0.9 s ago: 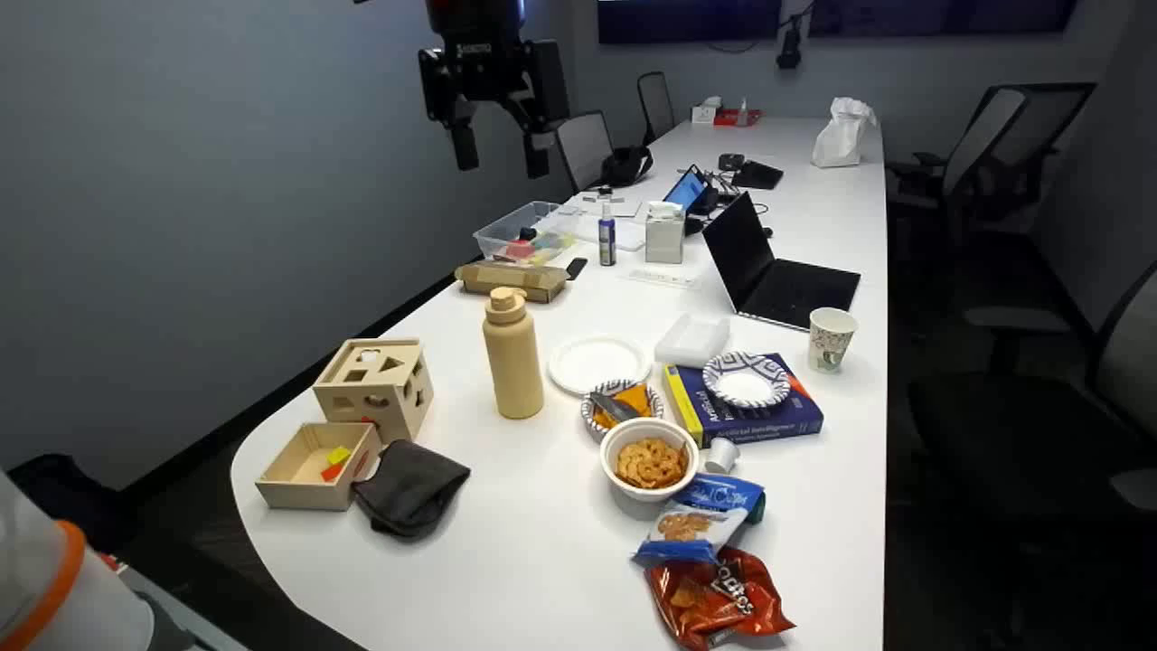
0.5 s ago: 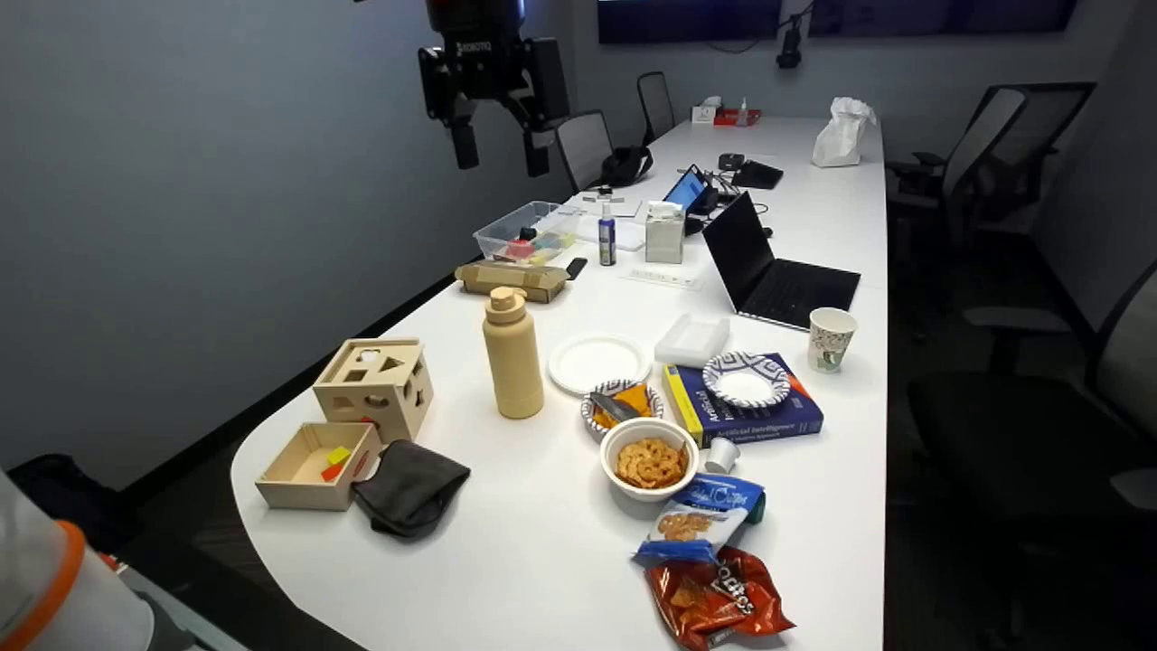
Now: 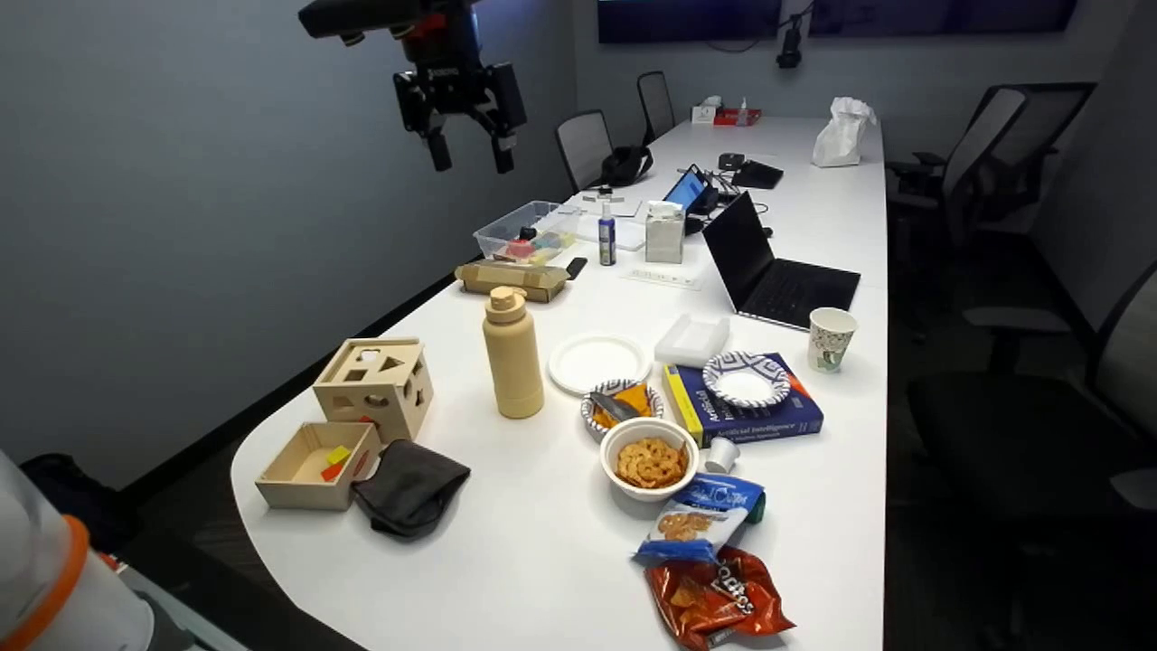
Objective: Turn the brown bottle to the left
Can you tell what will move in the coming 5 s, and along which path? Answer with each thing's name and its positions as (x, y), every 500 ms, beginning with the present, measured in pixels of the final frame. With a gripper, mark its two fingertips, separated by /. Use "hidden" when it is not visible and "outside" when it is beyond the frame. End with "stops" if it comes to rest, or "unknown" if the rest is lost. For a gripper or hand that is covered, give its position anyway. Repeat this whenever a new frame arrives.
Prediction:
gripper: (507, 173)/(449, 172) (496, 213)/(447, 209) (501, 258)/(455, 248) (509, 282)/(465, 271) (518, 289)/(476, 278) (520, 292)/(486, 283) (519, 301)/(491, 294) stops

